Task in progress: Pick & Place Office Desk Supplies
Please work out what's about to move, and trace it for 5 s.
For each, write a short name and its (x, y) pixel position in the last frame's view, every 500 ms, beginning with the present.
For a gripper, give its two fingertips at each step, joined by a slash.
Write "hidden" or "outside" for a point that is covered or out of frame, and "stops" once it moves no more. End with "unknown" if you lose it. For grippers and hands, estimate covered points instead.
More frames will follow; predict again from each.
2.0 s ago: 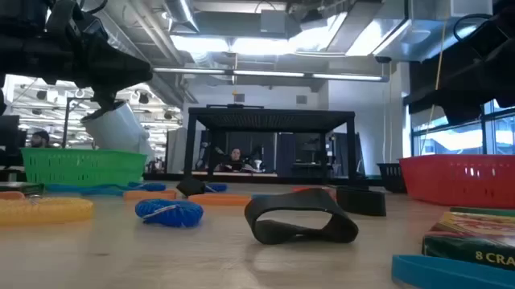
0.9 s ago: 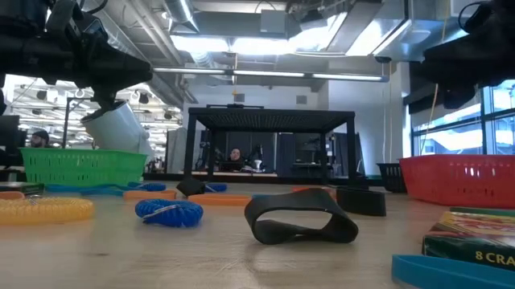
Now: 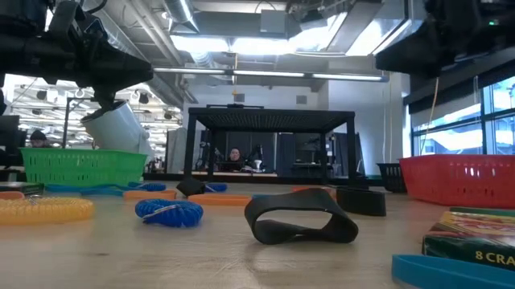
black rubber wristband: (354, 191) (354, 191) (354, 191) (354, 191) (351, 180) (335, 122) (335, 96) (345, 90) (356, 84) (377, 120) (399, 157)
robot's right gripper: (374, 59)/(374, 67) (359, 110)/(350, 113) (352, 160)/(339, 158) (362, 201)/(346, 197) (359, 201)/(354, 200) (346, 153)/(345, 152) (309, 38)/(309, 38) (323, 64)/(323, 64) (353, 90)/(353, 90) (392, 125)/(393, 125) (401, 164)/(402, 164)

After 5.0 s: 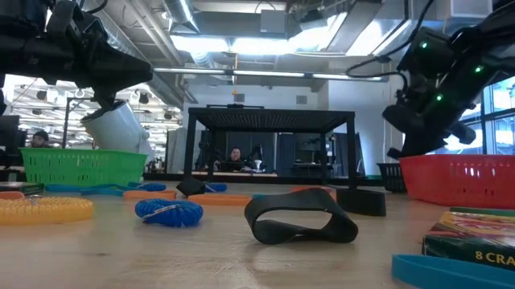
black rubber wristband: (361, 201) (361, 201) (361, 201) (361, 201) (361, 201) (361, 201) (361, 201) (362, 200) (362, 199) (361, 189) (310, 48)
robot's right gripper: (401, 164)/(402, 164) (404, 173)/(406, 173) (399, 172)/(410, 173) (386, 140)/(399, 141) (337, 63)/(342, 77) (350, 87)/(334, 95) (340, 140)/(320, 142) (341, 188)/(321, 186) (346, 206)/(332, 203) (335, 185)/(333, 185) (296, 46)/(296, 46)

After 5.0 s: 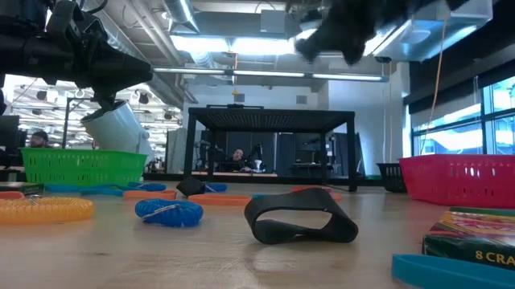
black rubber wristband: (310, 48) (308, 13) (343, 63) hidden hidden hidden hidden hidden hidden hidden hidden
robot's right gripper: (296, 46)/(296, 46) (301, 5)/(301, 5) (341, 66)/(342, 66) (396, 118)/(397, 118) (428, 155)/(429, 155) (431, 161)/(433, 161) (424, 164)/(436, 160) (394, 136)/(408, 133) (356, 79)/(367, 81) (326, 43)/(333, 53) (401, 30)/(398, 56)

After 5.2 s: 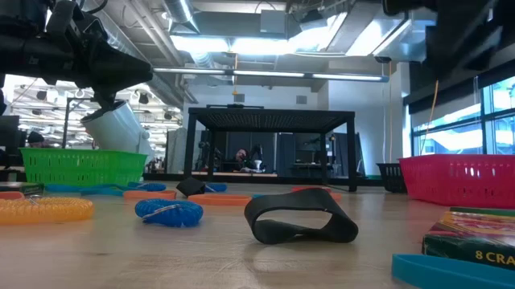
orange rubber wristband: (322, 195) (322, 195) (322, 195) (322, 195) (322, 195) (322, 195) (323, 196) hidden hidden hidden (335, 18)
robot's right gripper: (441, 58)/(440, 80) (388, 126)/(376, 132) (346, 182)/(330, 180) (315, 187)/(312, 181) (316, 192)/(313, 189) (316, 193)/(314, 190) (323, 206)/(321, 203) (325, 207)/(325, 207) (280, 113)/(280, 113) outside outside

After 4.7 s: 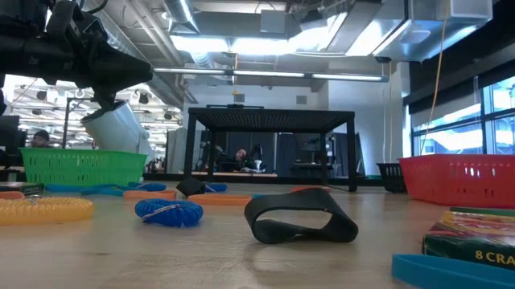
orange rubber wristband: hidden (335, 18) (409, 98) (443, 148) (419, 156) hidden hidden hidden hidden hidden hidden
robot's right gripper: outside (334, 17)/(335, 18) (402, 95)/(403, 95) (430, 147)/(432, 147) (409, 153)/(412, 153) (401, 156)/(420, 153) (407, 164)/(428, 159) (365, 108)/(381, 118) (436, 34)/(436, 71) outside/(498, 158) (484, 184)/(452, 181)

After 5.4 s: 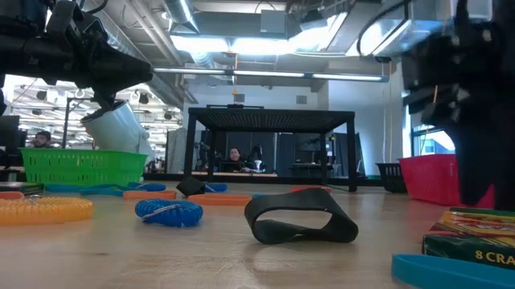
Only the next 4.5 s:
teal rubber wristband: (486, 212) (476, 204) (466, 196) (455, 189) (392, 138) (329, 87) (308, 67) (351, 95) (395, 123) (421, 140)
robot's right gripper: (505, 216)/(470, 206) (508, 234)/(475, 219) (492, 228)/(491, 227) (420, 174)/(419, 174) (290, 35)/(291, 35) (276, 22)/(277, 22) (319, 64)/(320, 64) (379, 87)/(380, 87) (427, 126)/(427, 126) (397, 136)/(398, 135)

